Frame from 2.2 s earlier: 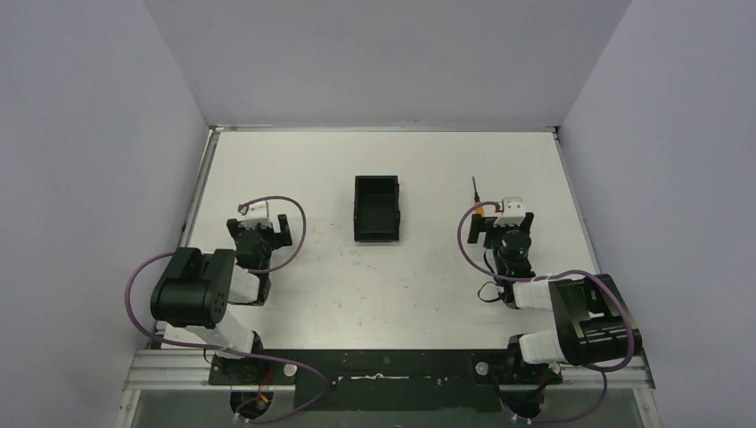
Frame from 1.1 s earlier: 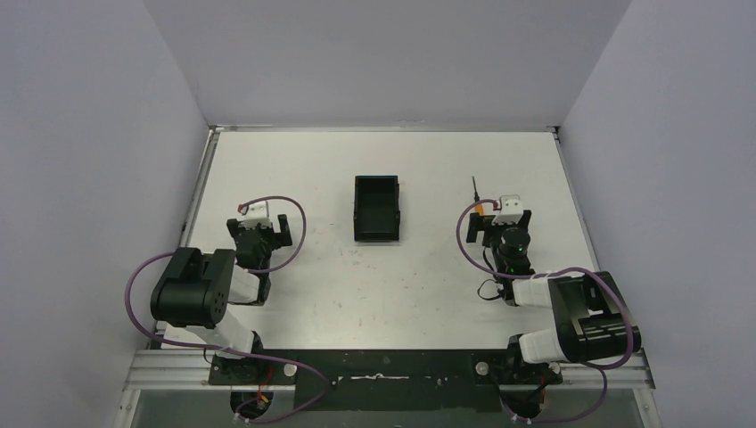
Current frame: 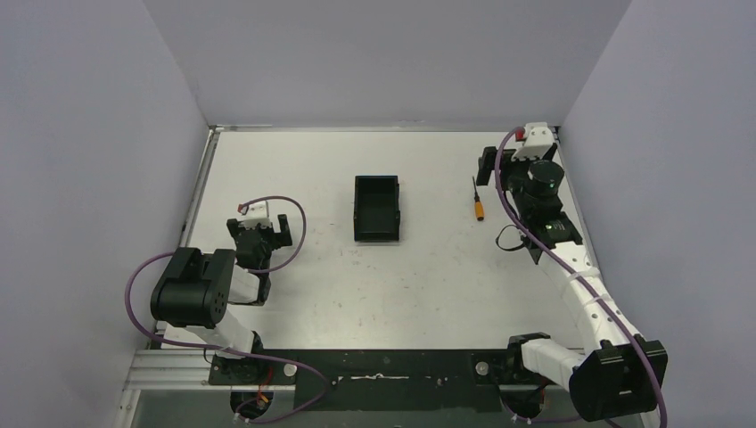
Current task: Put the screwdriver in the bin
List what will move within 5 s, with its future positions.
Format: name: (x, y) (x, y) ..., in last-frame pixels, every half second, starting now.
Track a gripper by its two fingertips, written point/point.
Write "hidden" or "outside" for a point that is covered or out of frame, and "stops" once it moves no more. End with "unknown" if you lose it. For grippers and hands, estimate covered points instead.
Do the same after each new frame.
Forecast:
orange-handled screwdriver: (477, 200) (477, 200) (477, 200) (477, 200) (477, 200) (477, 200) (478, 200) (481, 200) (485, 183) (498, 145) (483, 136)
right gripper: (482, 183)/(543, 181) (490, 160)/(555, 159) (492, 143)/(557, 143) (487, 141)/(547, 141) (479, 155)/(529, 155) (472, 179)/(512, 179) (469, 202)/(496, 202) (477, 202)/(486, 202) (482, 184)/(490, 184) (495, 147)/(503, 147) (479, 138)/(488, 138)

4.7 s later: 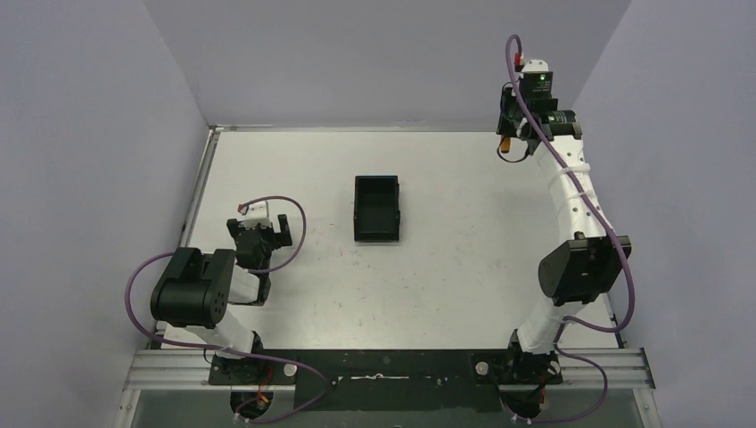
orange-handled screwdriver: (504, 131) (469, 139) (426, 151) (390, 159) (379, 174) (377, 195) (378, 208) (379, 215) stops
right gripper: (501, 134)/(509, 134) (465, 142)/(474, 141) (421, 154)/(430, 152) (385, 163)/(395, 160) (374, 178)/(384, 175) (372, 197)/(382, 195) (373, 209)/(382, 206) (371, 211)/(386, 207) (366, 207)/(392, 200) (361, 199)/(397, 191) (358, 188)/(403, 177)

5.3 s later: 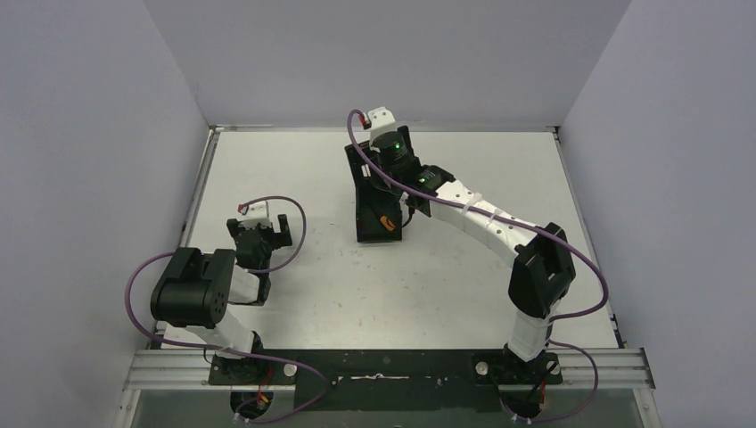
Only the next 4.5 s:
right gripper: (356, 182)/(408, 168) (360, 169)/(417, 156) (409, 148)/(471, 139) (472, 129)/(538, 127) (490, 123)/(558, 123) (490, 124)/(558, 124) (493, 120)/(560, 120) (492, 122)/(559, 122) (489, 128)/(554, 128) (489, 130)/(553, 130)

